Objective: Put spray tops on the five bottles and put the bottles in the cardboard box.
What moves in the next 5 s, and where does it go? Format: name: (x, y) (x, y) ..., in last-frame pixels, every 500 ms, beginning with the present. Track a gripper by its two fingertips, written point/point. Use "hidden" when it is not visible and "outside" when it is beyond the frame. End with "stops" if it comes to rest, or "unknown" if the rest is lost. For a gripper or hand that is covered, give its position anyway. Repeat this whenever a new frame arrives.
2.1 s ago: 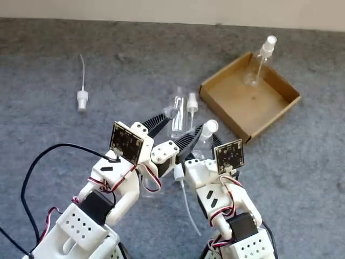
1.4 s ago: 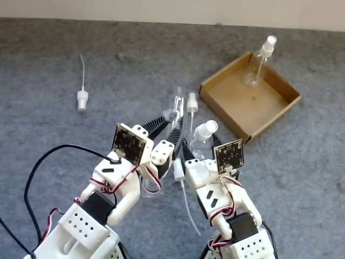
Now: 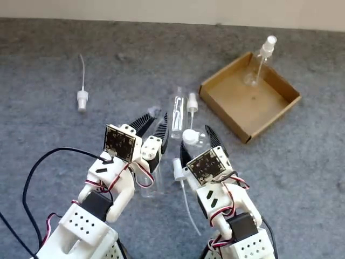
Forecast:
clear bottle with spray top: (196, 145) (200, 142) (203, 140) (207, 138) (207, 139) (208, 139) (210, 134) stops
left gripper: (157, 110)/(167, 112) (157, 110)/(167, 112) (157, 111)/(167, 112) (157, 111)/(167, 112) (157, 111)/(167, 112) (157, 111)/(167, 112) (155, 111)/(165, 112) (146, 112)/(156, 113) (142, 123)/(152, 124) (139, 132)/(148, 133) (138, 133)/(148, 134)
right gripper: (182, 141)/(205, 125) (183, 138)/(209, 128) (184, 136)/(213, 130) (188, 132)/(220, 131) (189, 134)/(220, 133) (191, 135)/(220, 134) (191, 126)/(224, 128) stops

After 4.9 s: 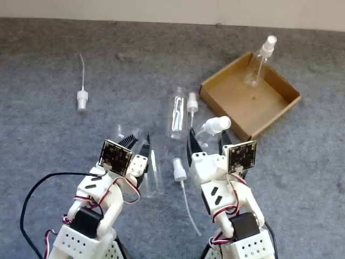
clear bottle with spray top: (210, 135) (210, 135) (210, 135) (212, 133) (215, 129) (236, 128) (244, 116) (240, 94) (241, 80) (241, 66) (238, 67)
left gripper: (139, 133)/(148, 134) (138, 135)/(148, 137) (120, 148)/(128, 148) (112, 154)/(120, 154) (111, 156)/(120, 156) (113, 155)/(121, 156) stops
right gripper: (191, 127)/(223, 129) (191, 127)/(223, 129) (191, 128)/(223, 130) (193, 126)/(225, 128) (196, 122)/(229, 125) (219, 116)/(252, 116) (228, 106)/(259, 104) (225, 91)/(254, 90) (226, 76)/(253, 79) (226, 62)/(252, 68) (224, 64)/(250, 69)

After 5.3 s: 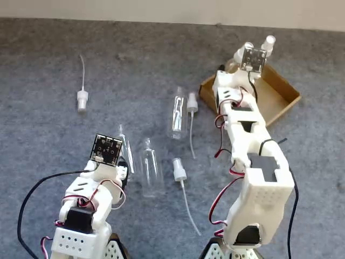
clear bottle with spray top: (237, 67) (237, 67) (237, 66) (235, 71) (234, 75) stops
left gripper: (114, 155)/(121, 156) (114, 155)/(121, 156) (114, 155)/(121, 156) (114, 155)/(121, 156) (114, 155)/(121, 156) (114, 155)/(121, 156) (114, 155)/(121, 156) (114, 155)/(121, 156) (114, 155)/(121, 156) (109, 155)/(117, 155) (101, 153)/(109, 154)
right gripper: (222, 65)/(248, 70) (222, 64)/(248, 69) (223, 62)/(249, 67) (221, 67)/(248, 72) (221, 71)/(247, 76) (220, 70)/(248, 75) (216, 71)/(248, 75) (220, 71)/(251, 76) (223, 89)/(256, 93) (217, 114)/(252, 112) (193, 124)/(226, 116)

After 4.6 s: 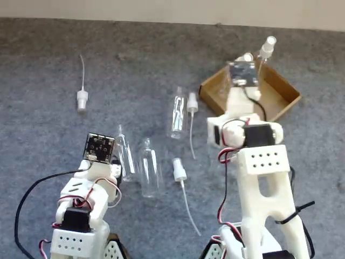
left gripper: (107, 154)/(114, 155) (100, 153)/(107, 154) stops
right gripper: (213, 119)/(249, 115) (188, 125)/(220, 116) (168, 105)/(197, 96) (167, 107)/(195, 99) (166, 110)/(193, 102) (165, 112)/(191, 105) (162, 114)/(188, 105) (160, 115)/(186, 105) (158, 120)/(185, 109) (159, 126)/(186, 115) (162, 126)/(188, 115)

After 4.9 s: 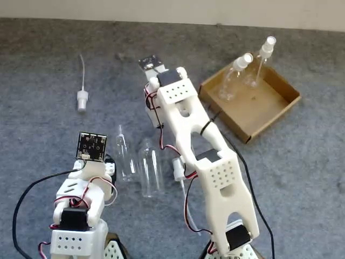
clear open bottle: (177, 113) (177, 113) (177, 114) (177, 114) (175, 110) (178, 87) (200, 103) (208, 128) (208, 136) (212, 138) (216, 138)
right gripper: (162, 126)/(188, 115) (163, 126)/(188, 116) (165, 126)/(188, 117) (167, 125)/(188, 118) (164, 115)/(186, 108) (167, 97)/(193, 88) (181, 110)/(217, 100) (190, 136)/(226, 124) (193, 139)/(223, 130) (198, 138)/(226, 132) (203, 138)/(232, 133)

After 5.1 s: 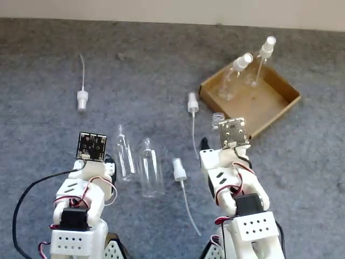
white spray top with tube: (82, 88) (82, 88) (82, 88) (82, 88) (82, 88) (82, 88) (82, 88) (82, 88) (82, 88) (82, 89) (80, 96)
left gripper: (100, 153)/(107, 154) (94, 152)/(102, 152) (89, 156)/(97, 157) (85, 151)/(94, 153) (81, 135)/(90, 136) (74, 114)/(86, 115) (73, 101)/(88, 102) (75, 98)/(89, 99) (77, 97)/(88, 98) (77, 97)/(87, 99) (74, 102)/(85, 103)
right gripper: (204, 138)/(232, 133) (204, 145)/(231, 140) stops

